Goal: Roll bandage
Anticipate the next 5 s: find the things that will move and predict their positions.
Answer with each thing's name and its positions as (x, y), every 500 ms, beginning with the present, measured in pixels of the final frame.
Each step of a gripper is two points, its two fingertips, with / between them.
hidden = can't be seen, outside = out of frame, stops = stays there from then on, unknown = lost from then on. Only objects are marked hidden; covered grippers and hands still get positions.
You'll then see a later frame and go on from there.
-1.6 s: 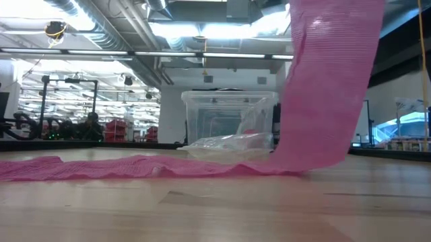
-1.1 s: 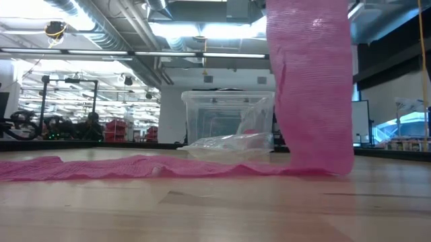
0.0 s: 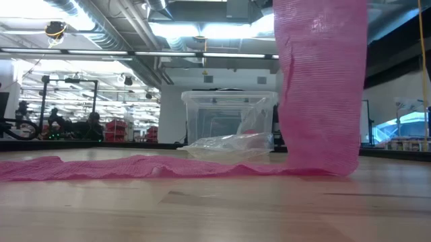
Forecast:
pink bandage roll: (286, 116) (284, 115) (281, 115) (281, 114) (291, 112) (301, 109) (300, 109) (300, 109) (281, 116) (268, 121) (259, 126)

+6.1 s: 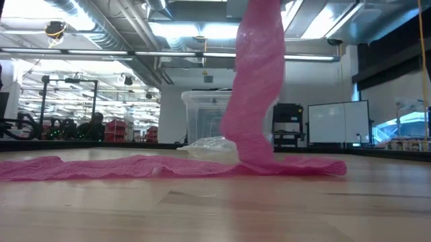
pink bandage roll: (239, 134) (235, 140) (232, 144) (231, 145) (237, 143) (248, 141) (244, 145) (188, 147) (205, 117) (226, 95) (232, 102)
robot's left gripper: outside outside outside outside (276, 0)/(276, 0) outside outside outside outside outside outside
robot's right gripper: outside outside outside outside (270, 0)/outside outside outside outside outside outside outside

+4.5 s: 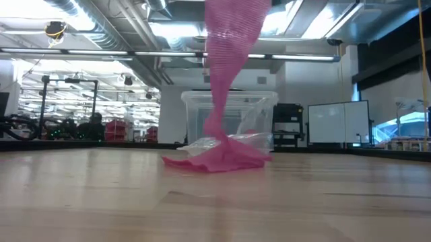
pink bandage roll: (226, 95) (232, 102) (232, 103) (232, 104) (232, 105) (236, 111) (244, 119) (250, 124) (254, 126) (270, 121) (287, 111)

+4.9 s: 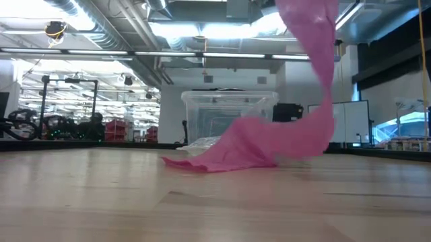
pink bandage roll: (286, 116) (288, 93) (265, 95) (275, 98) (276, 98) (274, 98) (276, 98) (277, 97) (290, 99) (313, 111) (302, 109)
robot's left gripper: outside outside outside outside outside outside outside outside outside (202, 80)/(206, 80) (169, 164)/(170, 168)
robot's right gripper: outside outside outside outside outside outside outside outside outside (356, 27)/(354, 28) (359, 29)/(356, 31)

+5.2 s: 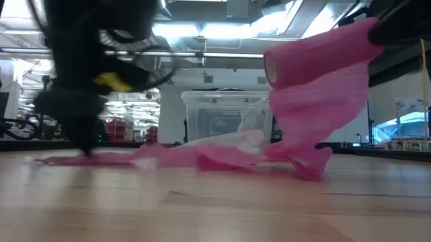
pink bandage roll: (298, 109) (306, 111) (305, 103) (304, 95) (313, 114) (323, 140) (315, 153) (274, 172) (257, 176) (256, 175) (251, 175)
robot's left gripper: (88, 148)/(86, 153) (127, 87)/(127, 86) (150, 162)/(151, 167) (47, 145)/(43, 153) (18, 147)/(10, 156) (63, 99)/(54, 104) (148, 56)/(144, 58) (200, 52)/(199, 53) (251, 32)/(253, 30) (235, 124)/(234, 126) (164, 172)/(160, 178)
robot's right gripper: (373, 25)/(369, 27) (389, 31)/(384, 32) (389, 25)/(385, 27) outside outside outside outside outside outside outside outside

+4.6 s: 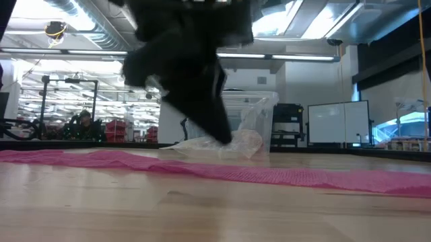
pink bandage roll: (256, 175) (250, 174) (282, 170) (290, 170) (290, 171) (291, 170) (293, 169) (293, 170) (274, 165) (281, 166) (293, 168)
robot's left gripper: (226, 145)/(223, 149) (145, 169)/(140, 175) (113, 162)/(106, 169) (119, 161)/(112, 168) (123, 160)/(117, 167) (122, 160)/(116, 167) (122, 160)/(116, 167) (123, 160)/(117, 167) (123, 159)/(118, 166) (116, 156)/(110, 164) (117, 156)/(111, 163)
robot's right gripper: outside outside outside (335, 61)/(321, 72) (327, 126)/(312, 131) outside outside (315, 95)/(302, 101) outside outside (419, 20)/(381, 40)

